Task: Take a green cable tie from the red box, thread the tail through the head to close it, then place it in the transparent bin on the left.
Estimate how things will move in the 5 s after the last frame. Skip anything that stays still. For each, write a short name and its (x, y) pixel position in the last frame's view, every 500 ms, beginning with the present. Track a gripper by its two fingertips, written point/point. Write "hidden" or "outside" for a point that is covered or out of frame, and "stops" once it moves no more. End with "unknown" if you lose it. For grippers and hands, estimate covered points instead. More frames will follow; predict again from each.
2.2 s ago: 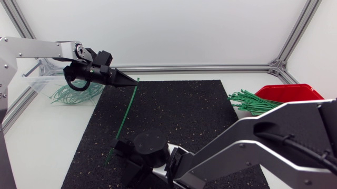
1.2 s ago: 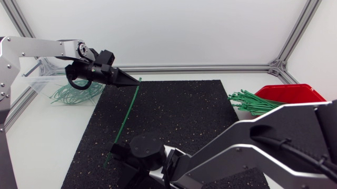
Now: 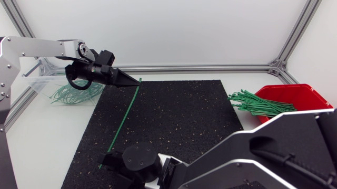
green cable tie: (123, 122) (134, 119) (137, 108) (141, 99) (147, 98) (154, 97) (158, 100) (157, 105) (157, 106) (149, 113) (142, 120)
robot's left gripper: (140, 85)/(140, 85) (140, 84)/(140, 84) (137, 81)/(137, 81) (138, 76)/(138, 76) (140, 77)/(140, 77) (141, 74)/(141, 74) (146, 78)/(146, 78) (147, 78)/(147, 78) (149, 76)/(149, 76) (150, 75)/(150, 75) (150, 73)/(150, 73)
robot's right gripper: (103, 155)/(103, 155) (113, 147)/(113, 147) (122, 138)/(122, 138) (128, 127)/(128, 127) (137, 111)/(137, 111) (143, 119)/(143, 119) (148, 122)/(148, 122) (151, 132)/(151, 132) (150, 123)/(150, 123) (147, 97)/(147, 97) (148, 96)/(153, 87)

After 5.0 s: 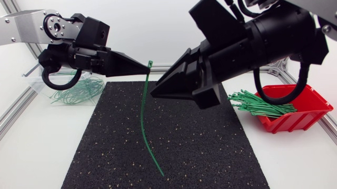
green cable tie: (142, 120) (138, 116) (137, 112) (149, 111) (147, 115) (146, 115) (144, 115) (142, 115) stops
robot's left gripper: (150, 73)/(150, 73) (148, 75)/(148, 75) (151, 71)/(151, 71) (159, 74)/(159, 74) (159, 74)/(159, 74) (156, 73)/(156, 73) (154, 76)/(154, 76) (154, 77)/(154, 77) (151, 76)/(151, 76) stops
robot's right gripper: (148, 96)/(153, 87) (155, 116)/(160, 102) (169, 118)/(172, 108) (168, 131)/(169, 123) (160, 126)/(159, 118) (157, 130)/(153, 120) (149, 136)/(142, 126) (141, 146)/(132, 138) (134, 146)/(129, 142) (133, 148)/(129, 145) (131, 147)/(128, 145)

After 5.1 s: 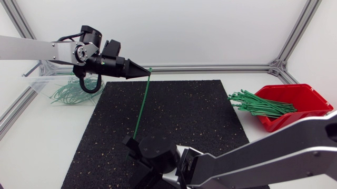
green cable tie: (141, 114) (140, 115) (139, 115) (136, 118) (130, 123) (129, 125) stops
robot's left gripper: (151, 75)/(151, 75) (151, 75)/(151, 75) (150, 76)/(150, 76) (141, 79)/(141, 79) (141, 85)/(141, 85) stops
robot's right gripper: (130, 146)/(128, 144) (130, 146)/(128, 144) (137, 140)/(129, 133) (143, 126)/(134, 120) (141, 123)/(133, 117) (140, 118)/(132, 112) (129, 122)/(124, 119) (128, 134)/(127, 133) (123, 138)/(123, 138) (120, 151)/(118, 150) (119, 159)/(116, 158)

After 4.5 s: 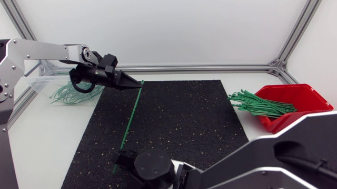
green cable tie: (128, 126) (128, 127) (129, 127) (129, 125) (129, 127) (129, 127) (129, 128) (134, 128) (144, 120) (146, 115) (147, 111)
robot's left gripper: (143, 87)/(143, 87) (143, 87)/(143, 87) (143, 87)/(143, 87) (143, 87)/(143, 87) (145, 88)/(145, 88) (145, 89)/(145, 89) (144, 88)/(144, 88) (143, 89)/(143, 89) (142, 85)/(142, 85) (145, 75)/(145, 75) (151, 74)/(151, 74)
robot's right gripper: (120, 151)/(118, 150) (119, 159)/(116, 158) (118, 158)/(118, 158) (114, 154)/(113, 154) (114, 154)/(112, 153) (115, 154)/(113, 153) (114, 156)/(113, 156) (114, 157)/(113, 157) (122, 141)/(122, 141) (141, 139)/(141, 139) (144, 131)/(144, 131)

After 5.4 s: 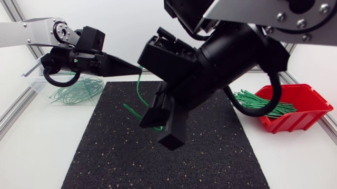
green cable tie: (149, 107) (142, 109) (142, 111) (143, 108) (143, 113) (143, 119) (144, 119) (146, 112) (147, 108) (147, 105) (147, 102)
robot's left gripper: (142, 73)/(142, 73) (138, 81)/(138, 81) (144, 84)/(144, 84) (148, 79)/(148, 79) (147, 90)/(147, 90) (145, 100)/(145, 100) (149, 103)/(149, 103) (153, 81)/(153, 81) (156, 81)/(156, 81) stops
robot's right gripper: (138, 128)/(138, 128) (133, 122)/(133, 122) (128, 125)/(128, 125) (131, 119)/(131, 119) (131, 116)/(131, 116) (132, 123)/(132, 123) (132, 125)/(132, 125) (133, 123)/(133, 123) (140, 109)/(140, 109) (139, 105)/(139, 105) (133, 97)/(133, 97)

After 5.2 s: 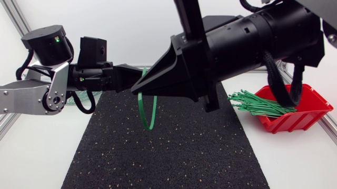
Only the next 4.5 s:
green cable tie: (147, 101) (154, 96) (161, 87) (162, 85) (161, 85) (159, 86) (159, 87) (159, 85) stops
robot's left gripper: (158, 78)/(158, 78) (160, 74)/(160, 74) (163, 62)/(163, 62) (167, 64)/(167, 64) (165, 58)/(165, 58) (164, 59)/(164, 59) stops
robot's right gripper: (128, 91)/(128, 91) (137, 86)/(137, 86) (148, 71)/(148, 71) (143, 63)/(143, 63) (139, 64)/(139, 64) (140, 64)/(140, 64) (140, 69)/(140, 69) (141, 59)/(141, 59) stops

